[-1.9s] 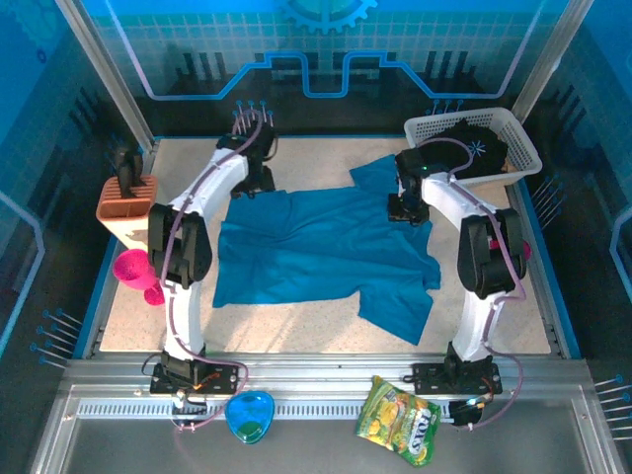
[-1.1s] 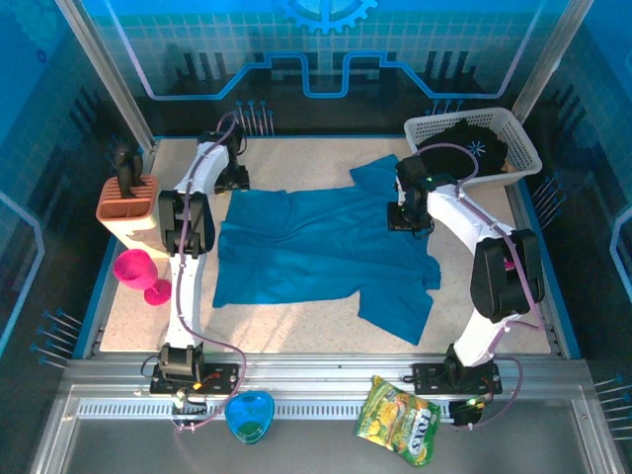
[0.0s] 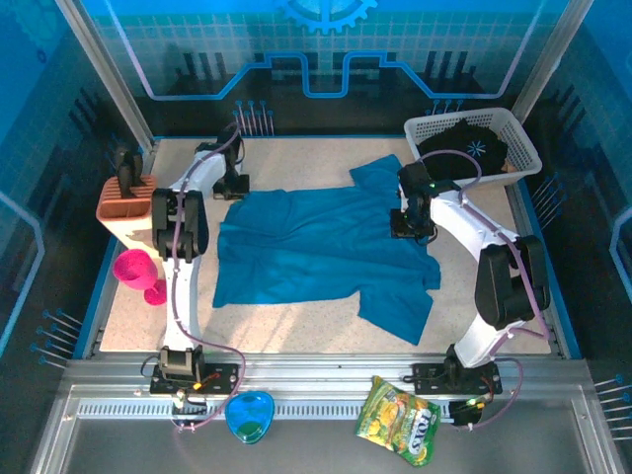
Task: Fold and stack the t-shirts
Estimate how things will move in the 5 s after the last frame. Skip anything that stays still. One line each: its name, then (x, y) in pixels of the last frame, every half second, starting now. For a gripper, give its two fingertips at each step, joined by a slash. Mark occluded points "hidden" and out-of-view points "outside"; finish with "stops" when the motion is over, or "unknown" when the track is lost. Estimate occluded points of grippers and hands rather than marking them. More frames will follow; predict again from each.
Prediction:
teal t-shirt: (331, 248) (331, 247) (330, 249) (329, 254) (328, 255) (328, 255) (328, 255) (328, 255) (333, 247) (346, 228) (357, 212)
robot's left gripper: (237, 199)/(237, 199) (238, 186)/(238, 186) (241, 202)/(241, 202) (237, 204)/(237, 204) (237, 205)/(237, 205) (237, 206)/(238, 206) (238, 207)/(239, 207) (239, 208)/(239, 208) (236, 200)/(236, 200) (203, 154)/(203, 154) (119, 182)/(119, 182)
robot's right gripper: (396, 234)/(405, 234) (376, 198)/(390, 198) (381, 211)/(382, 211) (358, 230)/(366, 230) (372, 169)/(383, 168) (372, 175)/(384, 173) (375, 181)/(387, 179) (378, 183)/(383, 183) (387, 182)/(388, 182) (457, 113)/(458, 112) (569, 150)/(570, 150)

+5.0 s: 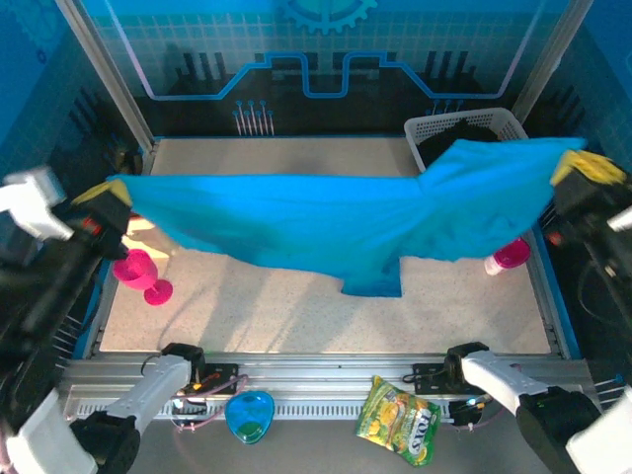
teal t-shirt: (357, 212) (344, 251) (333, 258) (324, 244) (318, 235) (317, 240) (317, 245) (317, 253) stops
robot's left gripper: (121, 181)/(121, 181) (98, 187)/(98, 187) (181, 149)/(181, 149) (222, 167)/(223, 167) (221, 155)/(221, 155) (218, 171)/(218, 171) (209, 174)/(209, 174) (207, 189)/(207, 189) (204, 208)/(212, 205) (190, 211)/(219, 202) (168, 194)/(204, 180)
robot's right gripper: (566, 149)/(567, 148) (609, 146)/(610, 145) (444, 92)/(444, 92) (387, 138)/(387, 138) (387, 128)/(387, 128) (395, 136)/(396, 136) (404, 166)/(405, 165) (409, 189)/(409, 189) (406, 213)/(406, 213) (392, 236)/(406, 236) (379, 209)/(395, 208)

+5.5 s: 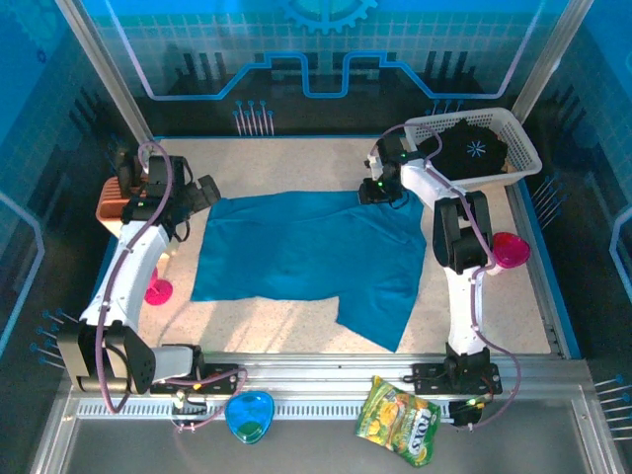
robot's left gripper: (172, 206)/(207, 190) (174, 206)/(209, 190) (173, 205)/(208, 189) (173, 205)/(208, 189) (173, 205)/(208, 189) (184, 256)/(212, 238) (188, 288)/(208, 273) (187, 298)/(204, 287) (193, 296)/(206, 287) (191, 297)/(203, 289) (193, 301)/(203, 293)
robot's right gripper: (363, 201)/(374, 200) (367, 206)/(367, 206) (365, 211)/(365, 211) (356, 229)/(357, 229) (346, 234)/(353, 234) (361, 209)/(373, 210) (382, 216)/(392, 216) (384, 218)/(393, 219) (383, 220)/(392, 221) (384, 222)/(393, 222) (385, 226)/(394, 226)

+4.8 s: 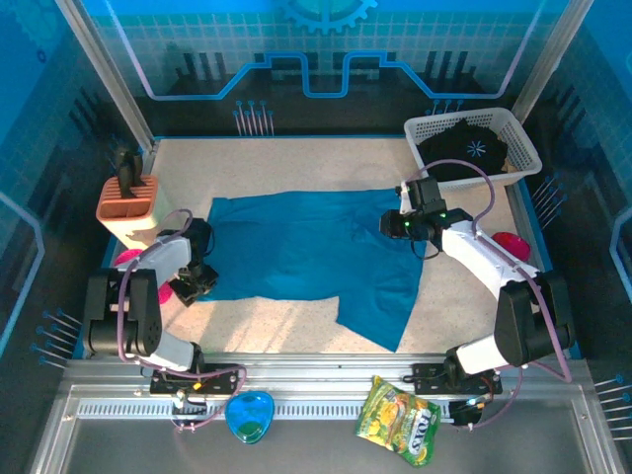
teal t-shirt: (317, 256) (317, 256) (318, 256) (318, 255) (318, 255) (318, 255) (318, 254) (317, 250) (316, 241) (313, 230) (312, 228)
robot's left gripper: (192, 301)/(203, 293) (196, 296)/(201, 292) (199, 291)/(199, 291) (202, 287)/(202, 287) (204, 282)/(204, 282) (205, 283)/(205, 283) (205, 283)/(205, 283) (205, 283)/(205, 282) (199, 262)/(199, 262) (198, 249)/(198, 249) (199, 247)/(199, 247)
robot's right gripper: (384, 225)/(393, 225) (387, 224)/(396, 225) (391, 220)/(404, 218) (380, 264)/(387, 242) (403, 354)/(395, 337) (397, 355)/(390, 343) (395, 349)/(392, 344) (393, 325)/(393, 324) (394, 256)/(394, 256) (396, 208)/(396, 208) (388, 194)/(389, 193)

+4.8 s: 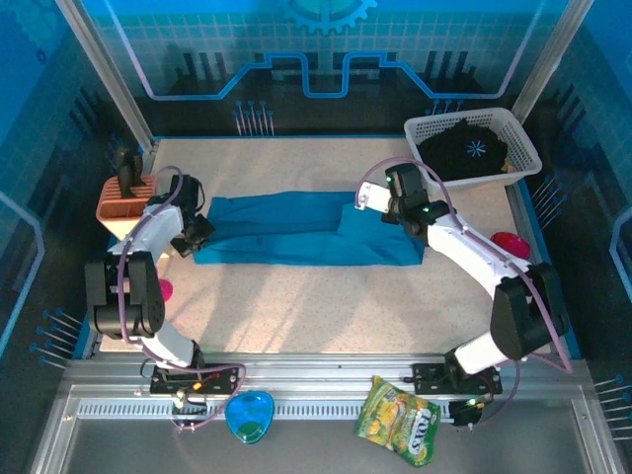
robot's left gripper: (198, 245)/(198, 245) (199, 249)/(201, 248) (195, 246)/(209, 238) (204, 219)/(216, 213) (236, 190)/(237, 190) (240, 215)/(241, 215) (236, 230)/(236, 230) (256, 272)/(256, 271) (266, 271)/(268, 270) (258, 268)/(261, 268) (273, 295)/(276, 295)
robot's right gripper: (391, 195)/(391, 194) (387, 195)/(387, 195) (395, 194)/(403, 184) (393, 190)/(414, 182) (386, 236)/(387, 236) (383, 245)/(384, 245) (375, 223)/(376, 223) (367, 185)/(367, 185) (373, 173)/(373, 173) (371, 189)/(372, 189) (360, 212)/(361, 212)

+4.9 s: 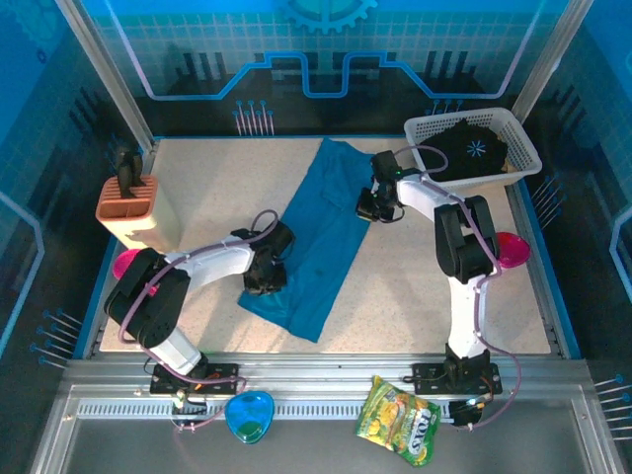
teal t-shirt: (315, 238) (325, 238) (327, 239) (328, 239) (328, 239) (328, 239) (328, 239) (328, 239) (327, 240) stops
robot's left gripper: (270, 290)/(273, 290) (293, 302)/(296, 302) (306, 309)/(309, 309) (312, 256)/(324, 256) (267, 191)/(308, 202) (283, 236)/(301, 272) (282, 302)/(278, 334) (288, 316)/(284, 339) (291, 316)/(285, 339) (289, 329)/(289, 329) (293, 321)/(293, 321)
robot's right gripper: (361, 216)/(362, 216) (357, 200)/(358, 200) (352, 196)/(352, 196) (357, 195)/(360, 195) (386, 186)/(398, 180) (374, 294)/(382, 261) (374, 345)/(368, 316) (362, 346)/(360, 323) (363, 347)/(361, 327) (361, 339)/(360, 329) (366, 335)/(366, 334)

